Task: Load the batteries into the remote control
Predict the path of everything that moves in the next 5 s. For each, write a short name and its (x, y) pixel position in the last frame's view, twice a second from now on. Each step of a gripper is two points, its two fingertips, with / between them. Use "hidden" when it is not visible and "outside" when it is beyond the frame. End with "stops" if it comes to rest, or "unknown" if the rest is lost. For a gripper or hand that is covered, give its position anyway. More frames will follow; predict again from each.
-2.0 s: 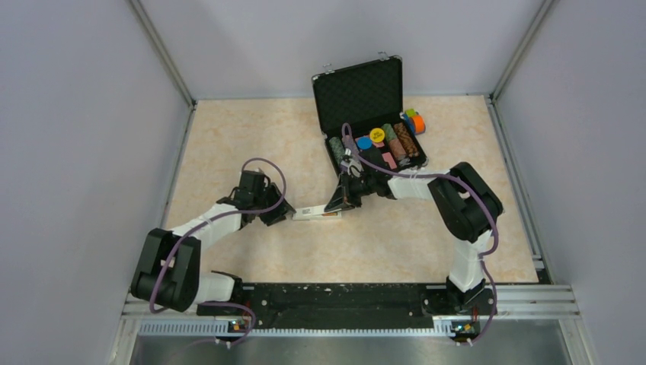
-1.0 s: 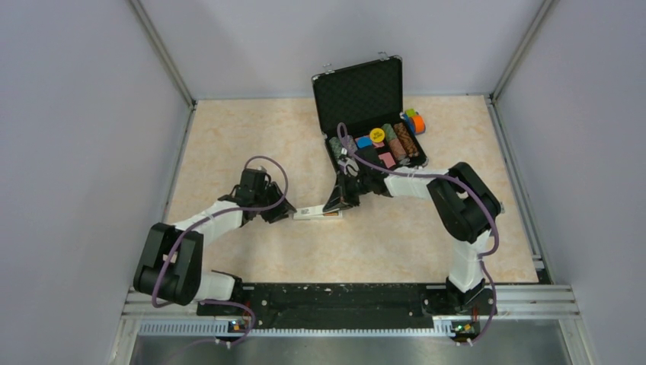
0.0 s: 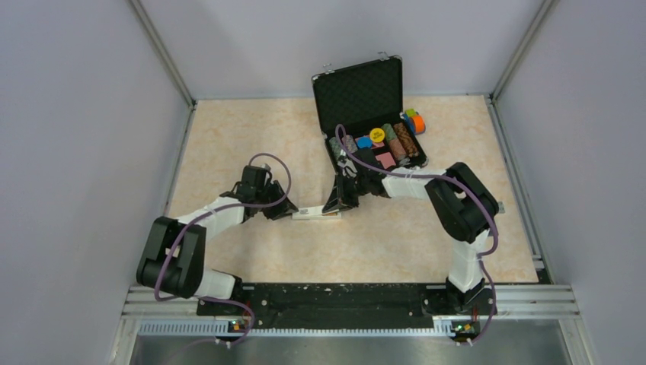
white battery cover: (317, 212) (317, 212) (317, 213) (317, 214) (317, 213) (319, 209) (320, 208) (319, 208) (318, 210) (317, 208) (320, 197)
robot's left gripper: (292, 213)/(296, 211) (292, 212)/(295, 210) (289, 213)/(292, 212) (287, 215)/(291, 213) (279, 218)/(287, 214) (285, 221)/(293, 216) (287, 218)/(295, 213) (288, 219)/(296, 213) (288, 220)/(296, 214) (284, 215)/(291, 210) (289, 226)/(292, 224)
robot's right gripper: (324, 212)/(325, 212) (323, 212)/(327, 213) (326, 211)/(332, 213) (329, 212)/(334, 214) (329, 209)/(332, 210) (332, 203)/(334, 203) (329, 203)/(330, 203) (328, 201)/(329, 201) (328, 205)/(329, 205) (328, 206)/(328, 206) (327, 190)/(328, 191)

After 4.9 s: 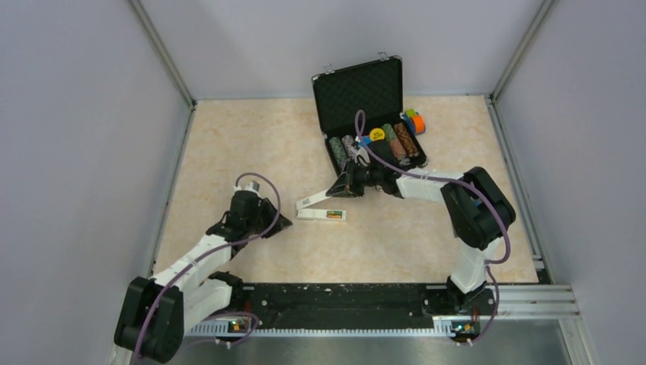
white battery cover: (319, 198) (325, 196) (324, 199) (322, 203) (322, 207) (324, 209) (325, 209) (325, 210) stops
robot's left gripper: (287, 225)/(291, 222) (285, 226)/(292, 221) (284, 214)/(295, 207) (285, 212)/(295, 204) (287, 210)/(298, 203) (290, 214)/(300, 207) (292, 214)/(301, 208) (292, 215)/(302, 209) (293, 214)/(302, 208) (296, 211)/(303, 207) (297, 211)/(304, 208)
robot's right gripper: (327, 194)/(328, 194) (333, 194)/(334, 194) (327, 197)/(328, 197) (329, 201)/(329, 201) (332, 206)/(332, 206) (333, 208)/(334, 208) (332, 209)/(332, 209) (334, 210)/(335, 210) (334, 211)/(335, 211) (335, 212)/(336, 213) (335, 213)/(339, 216)

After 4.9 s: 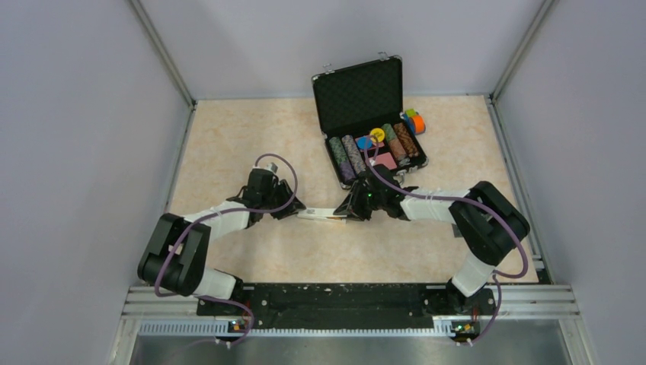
white battery cover: (326, 213) (320, 229) (314, 246) stops
robot's left gripper: (297, 211)/(304, 208) (297, 211)/(303, 208) (297, 211)/(303, 208) (270, 205)/(280, 199) (231, 195)/(240, 185) (232, 194)/(240, 183) (233, 192)/(240, 181) (234, 191)/(241, 181) (235, 192)/(241, 182) (239, 194)/(245, 184) (256, 218)/(260, 208)
robot's right gripper: (336, 213)/(339, 216) (335, 212)/(343, 217) (338, 214)/(346, 218) (308, 227)/(315, 217) (316, 248)/(316, 232) (316, 249)/(314, 233) (316, 251)/(312, 236) (318, 254)/(313, 240) (315, 249)/(313, 242) (316, 247)/(314, 241) (323, 243)/(323, 236)

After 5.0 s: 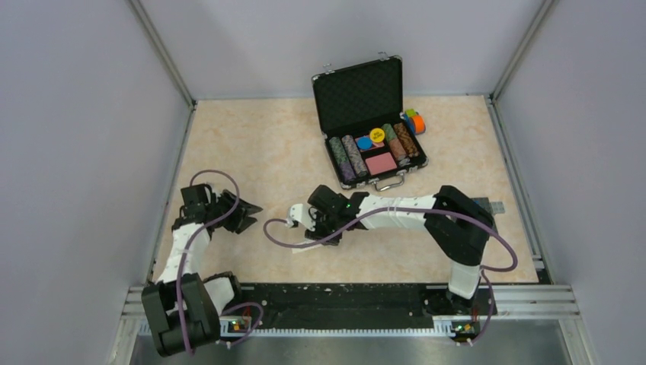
white battery cover: (315, 244) (315, 243) (315, 243) (314, 243) (314, 240) (314, 231) (315, 221) (317, 218) (317, 219) (331, 215) (333, 213)
robot's left gripper: (256, 219)/(261, 209) (279, 241)/(285, 233) (280, 252)/(285, 246) (289, 248)/(293, 242) (290, 246)/(293, 242) (290, 245)/(293, 240) (297, 241)/(300, 236) (296, 234)/(299, 229) (295, 231)/(299, 226) (284, 202)/(294, 194) (287, 208)/(297, 202)
robot's right gripper: (323, 243)/(324, 236) (338, 232)/(350, 227) (333, 235)/(343, 236) (332, 234)/(338, 236) (331, 231)/(337, 231) (324, 217)/(330, 217) (322, 203)/(328, 203) (318, 207)/(329, 204) (324, 208)/(324, 208) (344, 211)/(344, 211) (337, 204)/(338, 205)

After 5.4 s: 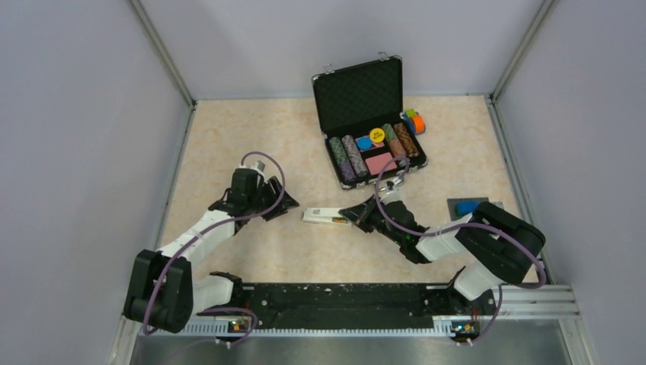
robot's left gripper: (287, 210)/(298, 204) (288, 211)/(299, 205) (291, 216)/(301, 210) (292, 217)/(302, 211) (292, 219)/(302, 213) (292, 219)/(302, 213) (292, 218)/(302, 212) (293, 219)/(303, 213) (296, 219)/(306, 213) (302, 218)/(310, 214) (303, 217)/(310, 215)

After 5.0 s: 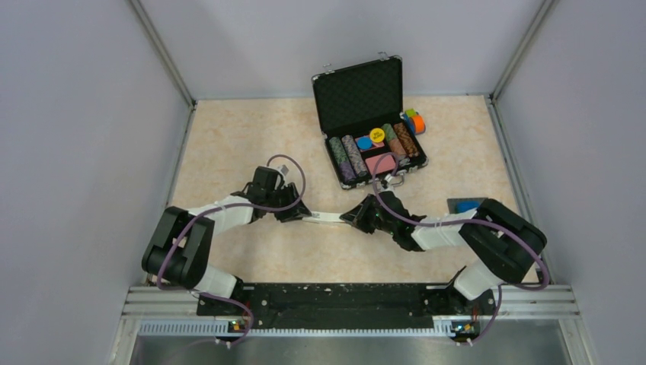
white battery cover: (328, 217) (330, 217) (330, 218) (329, 218) (328, 218) (327, 218) (320, 222) (317, 224) (317, 224) (317, 221) (317, 216)
robot's left gripper: (303, 217)/(310, 215) (305, 217)/(311, 214) (305, 216)/(312, 213) (306, 215)/(311, 213) (307, 213)/(311, 211) (307, 211)/(310, 209) (300, 214)/(303, 213) (263, 178)/(274, 172) (238, 178)/(261, 169) (234, 182)/(257, 171) (229, 183)/(253, 172)
robot's right gripper: (342, 216)/(344, 217) (343, 215)/(351, 220) (354, 220)/(362, 224) (354, 218)/(355, 219) (353, 219)/(353, 219) (351, 219)/(351, 219) (344, 218)/(350, 220) (323, 198)/(337, 192) (320, 222)/(328, 202) (329, 231)/(332, 211) (327, 224)/(328, 218)

